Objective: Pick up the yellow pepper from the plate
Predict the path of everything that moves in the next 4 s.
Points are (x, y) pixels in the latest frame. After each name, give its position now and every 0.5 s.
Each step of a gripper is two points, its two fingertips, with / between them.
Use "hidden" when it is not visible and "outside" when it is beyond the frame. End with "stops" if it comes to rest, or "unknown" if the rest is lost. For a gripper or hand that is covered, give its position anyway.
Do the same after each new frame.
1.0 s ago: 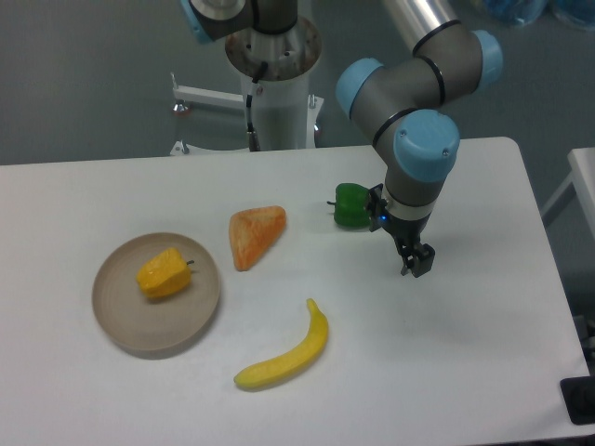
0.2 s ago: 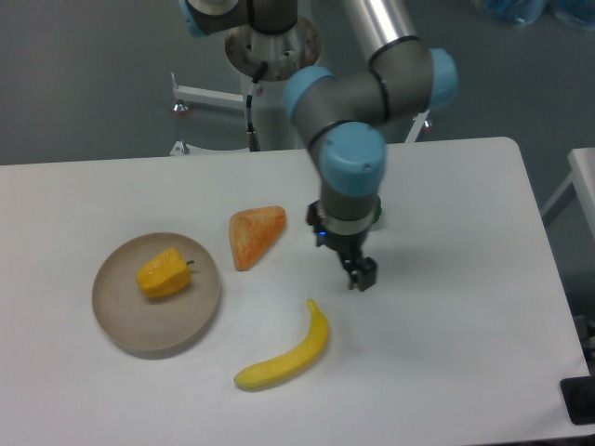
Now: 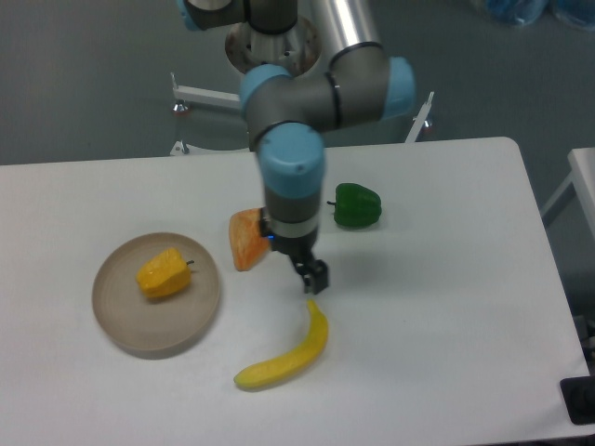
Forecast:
yellow pepper: (165, 273) (165, 273) (165, 273) (162, 274) (181, 272) (239, 263) (313, 251) (357, 245) (365, 244)
gripper: (314, 288)/(283, 250) (213, 294)/(185, 257) (173, 283)/(150, 246) (173, 279)/(167, 268) (174, 271)/(173, 270) (250, 260)/(249, 260) (324, 249)/(323, 248) (370, 243)/(369, 241) (372, 243)/(371, 242)

